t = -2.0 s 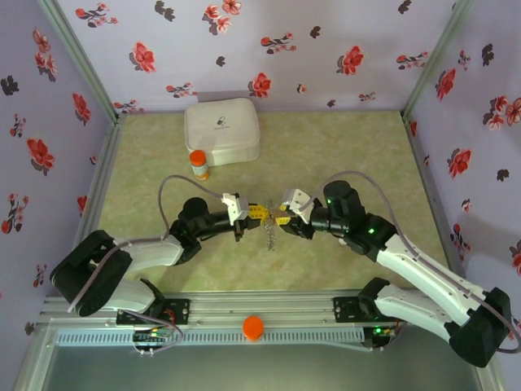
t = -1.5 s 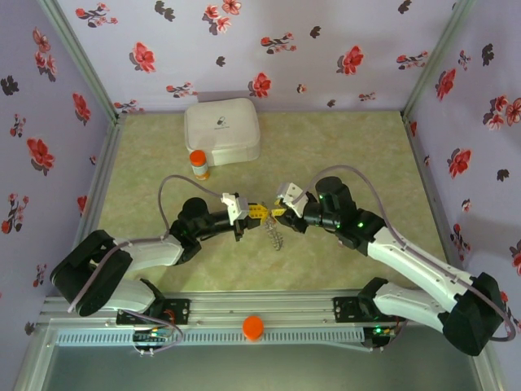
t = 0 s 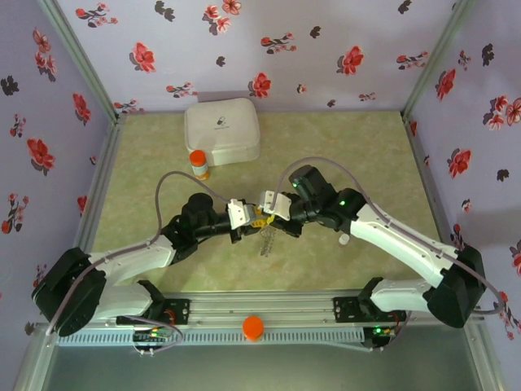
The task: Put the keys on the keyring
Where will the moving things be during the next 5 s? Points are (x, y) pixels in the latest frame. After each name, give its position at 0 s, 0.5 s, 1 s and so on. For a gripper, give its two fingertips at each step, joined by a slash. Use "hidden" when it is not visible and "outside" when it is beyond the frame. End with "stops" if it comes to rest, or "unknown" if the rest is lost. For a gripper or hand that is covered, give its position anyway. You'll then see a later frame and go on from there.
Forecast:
robot's right gripper: (269, 220)/(269, 220) (265, 223)/(266, 214) (273, 226)/(278, 213) (271, 220)/(275, 211) (272, 220)/(272, 219) (280, 224)/(284, 215) (276, 215)/(279, 208) (273, 217)/(274, 213) (273, 221)/(273, 220) (272, 225)/(272, 224) (275, 228)/(278, 218)

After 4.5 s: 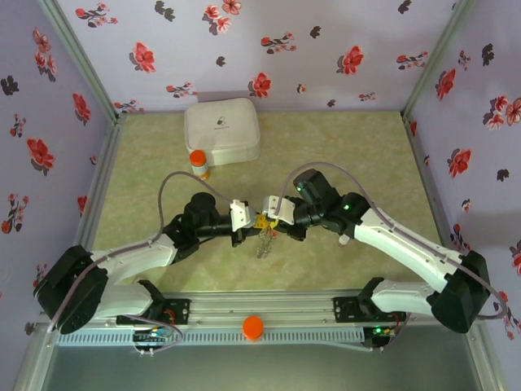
robot's left gripper: (268, 222)/(268, 223) (268, 219)/(268, 220) (269, 215)/(269, 215) (270, 215)/(270, 216) (270, 216)/(271, 217) (271, 216)/(271, 217) (271, 218)/(271, 219) (266, 210)/(270, 222) (268, 218)/(269, 227) (271, 228)/(271, 228) (273, 222)/(273, 223)
robot's right gripper: (272, 225)/(272, 224) (275, 228)/(278, 217) (277, 226)/(282, 214) (274, 221)/(276, 217) (272, 225)/(273, 222) (281, 227)/(285, 217) (273, 220)/(275, 214) (272, 222)/(272, 221) (273, 227)/(273, 227) (274, 228)/(274, 227) (279, 225)/(282, 215)

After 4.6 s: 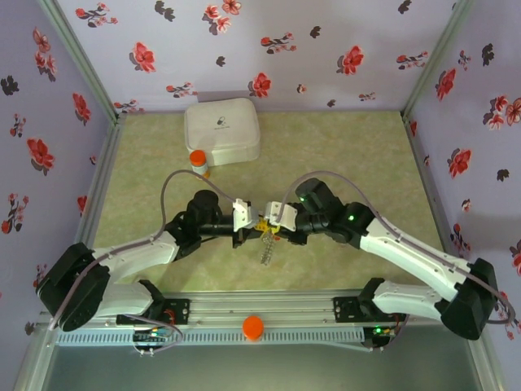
metal disc with small keyrings: (269, 238) (271, 231) (272, 230) (269, 229) (260, 227) (267, 227) (267, 228) (269, 230) (269, 235) stops
red-headed key: (276, 236) (275, 229) (277, 225) (275, 224) (273, 226) (275, 226) (277, 228) stops
robot's left gripper: (271, 227)/(271, 227) (274, 220)/(274, 221) (274, 218)/(274, 219) (273, 218)/(273, 218) (272, 217)/(272, 218) (273, 219)/(273, 219) (274, 219)/(274, 220) (270, 215)/(272, 224) (269, 219)/(270, 225) (270, 224)/(270, 225) (269, 220)/(269, 220)
robot's right gripper: (274, 228)/(275, 225) (280, 228)/(283, 218) (281, 228)/(285, 217) (278, 226)/(278, 225) (273, 231)/(274, 225) (284, 225)/(287, 217) (276, 220)/(277, 217) (278, 222)/(278, 221) (273, 224)/(273, 224) (272, 225)/(272, 222) (280, 227)/(282, 221)

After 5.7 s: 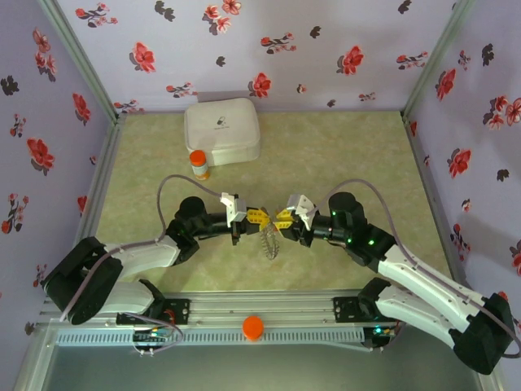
robot's right gripper: (276, 224)/(278, 217) (273, 220)/(276, 214) (271, 223)/(271, 222) (272, 225)/(273, 225) (269, 228)/(270, 227) (269, 227)/(269, 221) (281, 230)/(285, 219) (280, 226)/(284, 216) (280, 223)/(281, 222) (275, 223)/(276, 221) (287, 227)/(289, 220)

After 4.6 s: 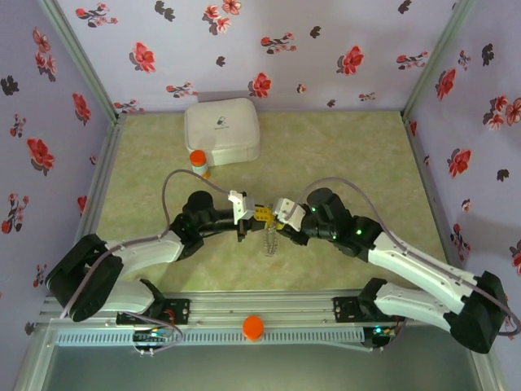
robot's left gripper: (275, 216)/(275, 217) (275, 216)/(275, 217) (275, 218)/(275, 218) (272, 210)/(274, 224) (266, 213)/(269, 228) (266, 216)/(268, 228) (267, 223)/(268, 224) (269, 220)/(269, 221) stops

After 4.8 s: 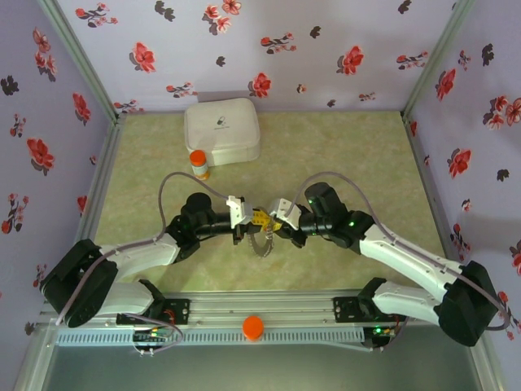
metal disc with small keyrings: (261, 231) (266, 230) (271, 229) (271, 227) (269, 225) (248, 224) (227, 224) (224, 225) (232, 228) (239, 230) (241, 229)
red-headed key: (271, 227) (274, 224) (277, 220) (275, 216) (275, 213) (254, 209) (233, 206) hidden hidden hidden hidden
robot's left gripper: (270, 220)/(271, 220) (272, 216)/(272, 217) (272, 213)/(272, 214) (271, 213)/(271, 214) (269, 215)/(269, 216) (260, 206)/(266, 223) (193, 165)/(215, 174) (174, 170)/(194, 171) (182, 173)/(200, 174) (185, 174)/(204, 176) (190, 170)/(209, 173)
robot's right gripper: (272, 228)/(272, 227) (272, 232)/(274, 223) (274, 226)/(277, 215) (275, 216)/(275, 216) (277, 214)/(278, 213) (275, 211)/(276, 211) (241, 217)/(241, 216) (233, 207)/(233, 206) (264, 239)/(264, 238) (272, 236)/(272, 235) (273, 230)/(273, 225)

